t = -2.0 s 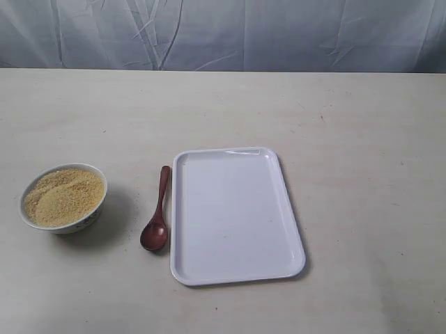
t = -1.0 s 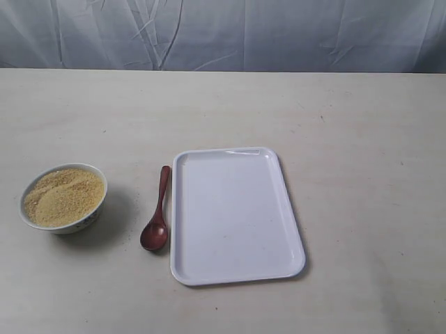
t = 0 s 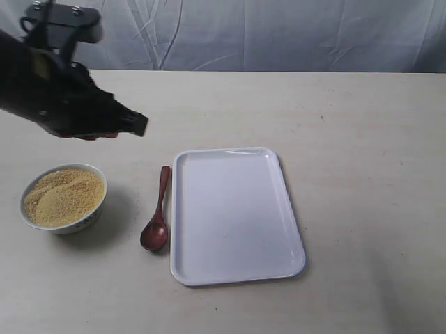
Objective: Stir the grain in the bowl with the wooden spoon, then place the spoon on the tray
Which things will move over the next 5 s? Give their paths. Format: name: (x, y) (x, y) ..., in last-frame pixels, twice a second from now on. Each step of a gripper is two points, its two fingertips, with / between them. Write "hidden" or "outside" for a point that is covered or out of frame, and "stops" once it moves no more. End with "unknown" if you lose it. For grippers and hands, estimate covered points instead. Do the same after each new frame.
dark red wooden spoon: (157, 217) (157, 217) (157, 217) (157, 217) (157, 217) (157, 217) (147, 199) (128, 153) (68, 160) (68, 171) (70, 181)
black gripper with orange fingers: (114, 136)/(92, 138) (159, 167)/(145, 168) (166, 186)/(151, 185) (169, 195)/(154, 194) (168, 197)/(155, 197) (167, 199)/(155, 198) (156, 184)/(147, 183) (139, 136)/(130, 136) (68, 134)/(60, 138) (65, 147)/(56, 152) (67, 158)/(55, 165)

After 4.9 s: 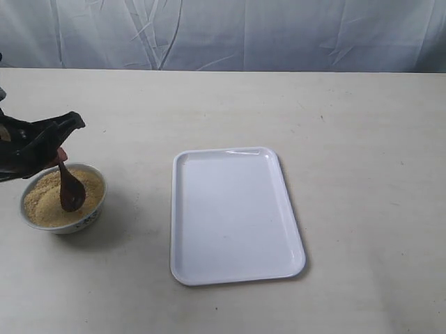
black gripper with orange fingers: (65, 157)/(56, 162) (74, 161)/(52, 176) (22, 104)/(10, 106) outside outside (12, 111)/(3, 121) outside outside (16, 127)/(7, 141) outside outside

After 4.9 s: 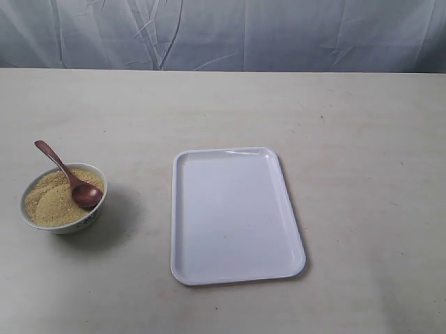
dark red wooden spoon: (73, 181) (73, 181) (73, 181) (73, 181) (73, 181) (73, 182) (73, 182) (68, 173) (57, 150) (48, 134) (47, 146)
black gripper with orange fingers: outside outside outside outside (28, 135)/(25, 141) (37, 136)/(34, 143) (46, 138)/(43, 145) (46, 126)/(43, 135) (32, 96)/(30, 104) (23, 74)/(20, 82) (29, 89)/(26, 96)

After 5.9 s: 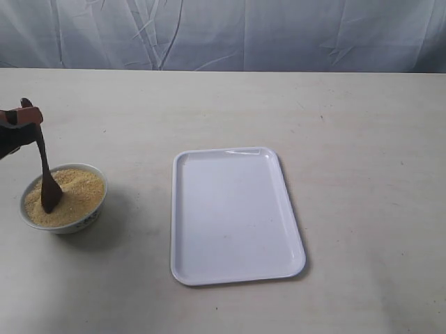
dark red wooden spoon: (45, 167) (37, 161) (29, 154) (30, 154) (47, 165) (35, 150) (49, 165) (55, 158) (63, 141) (134, 159) (204, 177)
black gripper with orange fingers: (40, 115)/(36, 120) (29, 106)/(26, 112) (18, 97)/(15, 103) (20, 98)/(16, 104) (40, 114)/(34, 120) (25, 93)/(20, 100) (42, 112)/(37, 118) (47, 104)/(41, 110) (54, 83)/(48, 89) (128, 99)/(123, 106) (201, 115)/(197, 122)

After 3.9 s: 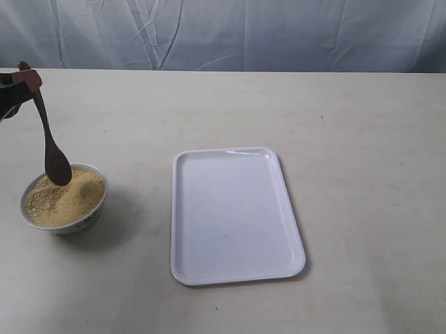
dark red wooden spoon: (49, 137) (120, 155) (190, 173) (235, 192) (241, 212) (243, 221) stops
black gripper with orange fingers: (40, 80)/(33, 86) (113, 96)/(108, 102) (187, 112)/(182, 118) (233, 130)/(226, 138) (239, 151)/(224, 162) (210, 100)/(197, 109) (84, 100)/(74, 103) outside outside outside outside

